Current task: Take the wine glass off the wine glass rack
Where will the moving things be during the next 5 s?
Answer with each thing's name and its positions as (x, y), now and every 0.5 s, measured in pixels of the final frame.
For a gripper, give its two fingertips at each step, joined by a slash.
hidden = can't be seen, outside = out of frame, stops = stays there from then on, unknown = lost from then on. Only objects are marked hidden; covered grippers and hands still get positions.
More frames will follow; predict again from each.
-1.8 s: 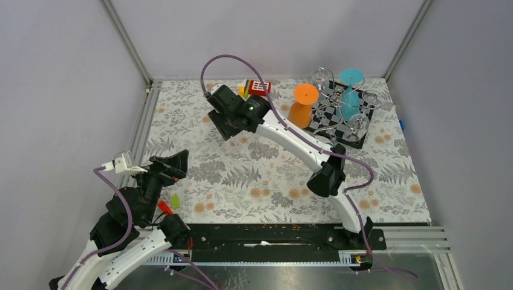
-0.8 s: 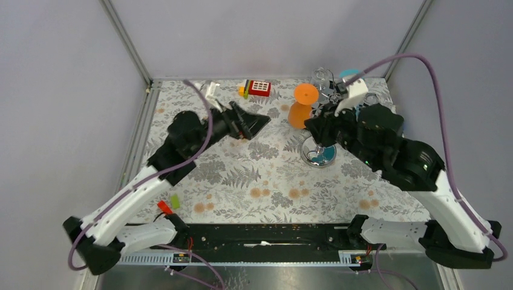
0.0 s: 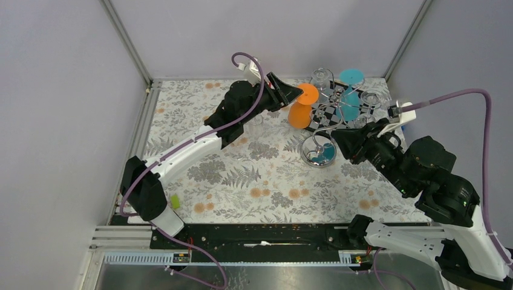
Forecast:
orange wine glass: (302, 107) (301, 101) (299, 94) (302, 91) (310, 98) (305, 108) (279, 108) (252, 99) (250, 101) (246, 99) (240, 96)
robot's left gripper: (293, 94)/(301, 90) (299, 92)/(299, 92) (296, 84)/(296, 84) (299, 80)/(299, 80) (312, 88)/(312, 88) (301, 103)/(301, 103) (271, 105)/(272, 105) (228, 94)/(228, 94) (219, 100)/(219, 100) (208, 103)/(208, 103) (191, 102)/(191, 102)
robot's right gripper: (331, 130)/(335, 129) (333, 135)/(337, 133) (328, 137)/(334, 134) (328, 138)/(333, 136) (326, 141)/(332, 138) (321, 145)/(336, 136) (313, 141)/(327, 132) (282, 126)/(295, 122) (287, 93)/(302, 94) (279, 97)/(282, 93) (278, 106)/(270, 98)

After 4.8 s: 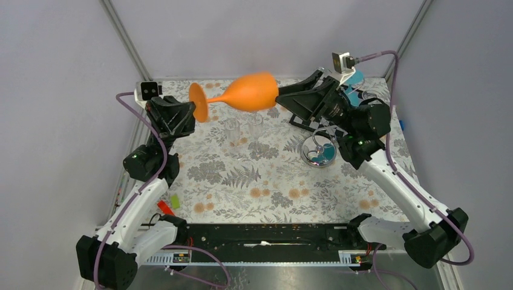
orange wine glass: (240, 95) (239, 97) (238, 99) (249, 100) (269, 96) (265, 139) (261, 157) stops
robot's left gripper: (194, 102)/(194, 102) (191, 103)/(191, 103) (188, 106)/(188, 106) (203, 106)/(173, 113) (224, 119)/(209, 121) (186, 128)/(200, 131) (181, 136)/(200, 134) (186, 138)/(206, 136) stops
robot's right gripper: (276, 97)/(272, 91) (282, 113)/(273, 102) (267, 112)/(263, 107) (269, 110)/(269, 110) (282, 102)/(282, 102) (263, 146)/(263, 146) (260, 165)/(260, 165) (258, 170)/(258, 170) (255, 170)/(259, 168) (247, 161)/(257, 155) (254, 134)/(270, 128)

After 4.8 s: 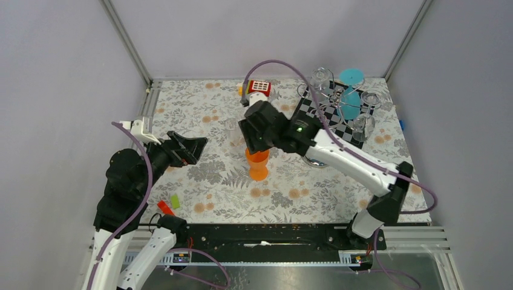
robot's right gripper: (248, 145)/(261, 139) (305, 111)/(328, 105) (330, 88)/(351, 94) (381, 88)/(395, 101) (380, 99)/(389, 112) (384, 95)/(389, 103) (382, 91)/(386, 98) (379, 91)/(381, 96) (378, 94)/(378, 94) (380, 93)/(380, 93) (386, 97)/(386, 97)

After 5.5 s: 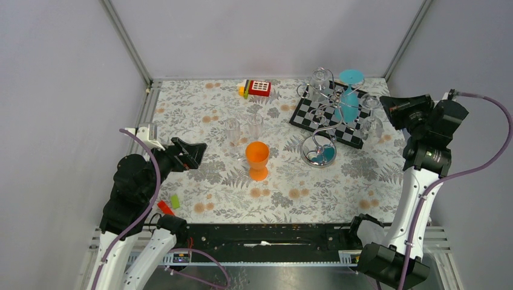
clear wine glass: (371, 121) (360, 113) (366, 108) (374, 107) (384, 119) (381, 141) (359, 152) (328, 152) (321, 153) (318, 157) (314, 156)
robot's left gripper: (184, 145)/(205, 143) (185, 145)/(205, 143) (185, 145)/(205, 143) (185, 145)/(205, 143) (184, 145)/(205, 143) (193, 143)/(212, 145) (202, 141)/(218, 143) (232, 138)/(235, 139) (277, 141)/(278, 144) (308, 143)/(312, 144) (317, 147)/(317, 147)
robot's right gripper: (383, 98)/(383, 98) (376, 92)/(376, 92) (380, 83)/(380, 83) (388, 83)/(388, 83) (400, 90)/(400, 90) (391, 114)/(391, 114) (369, 128)/(369, 128) (341, 132)/(341, 132) (335, 136)/(335, 136) (329, 140)/(329, 140) (328, 139)/(328, 139)

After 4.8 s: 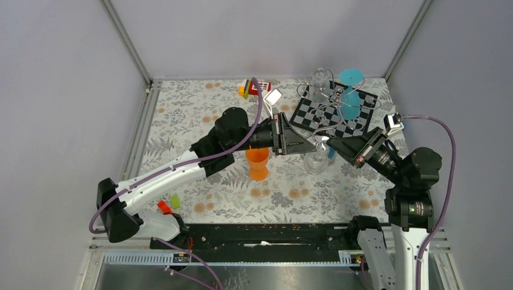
clear wine glass: (317, 156) (310, 156) (302, 156) (268, 140) (246, 127) (236, 122) (233, 125) (243, 123) (244, 117) (240, 95) (232, 102)
robot's left gripper: (314, 148)/(316, 148) (318, 148)/(319, 147) (305, 152)/(305, 152) (252, 136)/(252, 136) (228, 131)/(228, 131) (189, 142)/(189, 142) (182, 147)/(182, 147) (195, 138)/(194, 138) (202, 132)/(191, 137) (196, 115)/(189, 125) (157, 126)/(179, 120)
robot's right gripper: (328, 139)/(328, 139) (327, 140)/(327, 140) (327, 134)/(326, 139) (304, 137)/(302, 138) (285, 116)/(286, 113) (285, 119)/(274, 106) (280, 115)/(267, 98) (273, 118)/(268, 113) (276, 123)/(274, 121) (259, 99)/(258, 97) (229, 98)/(230, 97)

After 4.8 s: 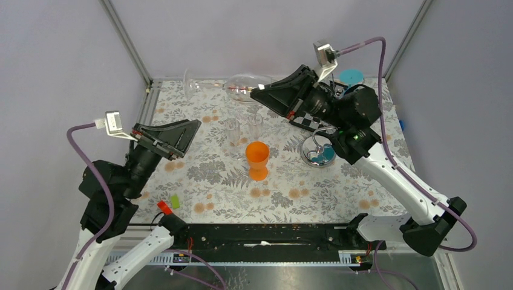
clear wine glass: (236, 87) (227, 117) (227, 142) (231, 157) stops
robot's left gripper: (190, 119)/(199, 119) (148, 133)/(174, 126) (138, 136)/(165, 127) (136, 137)/(164, 127) (129, 139)/(157, 128) (129, 138)/(157, 127) (139, 127)/(170, 123) (231, 92)/(252, 92) (286, 70)/(296, 62) (303, 73)/(307, 65) (312, 73)/(314, 68)
robot's right gripper: (251, 92)/(251, 91) (218, 117)/(219, 116) (220, 148)/(221, 147) (221, 164)/(222, 162) (223, 167)/(225, 166) (216, 160)/(227, 151) (256, 128)/(271, 120) (311, 113)/(326, 107) (311, 120)/(325, 114) (310, 124)/(324, 118) (308, 125)/(321, 120)

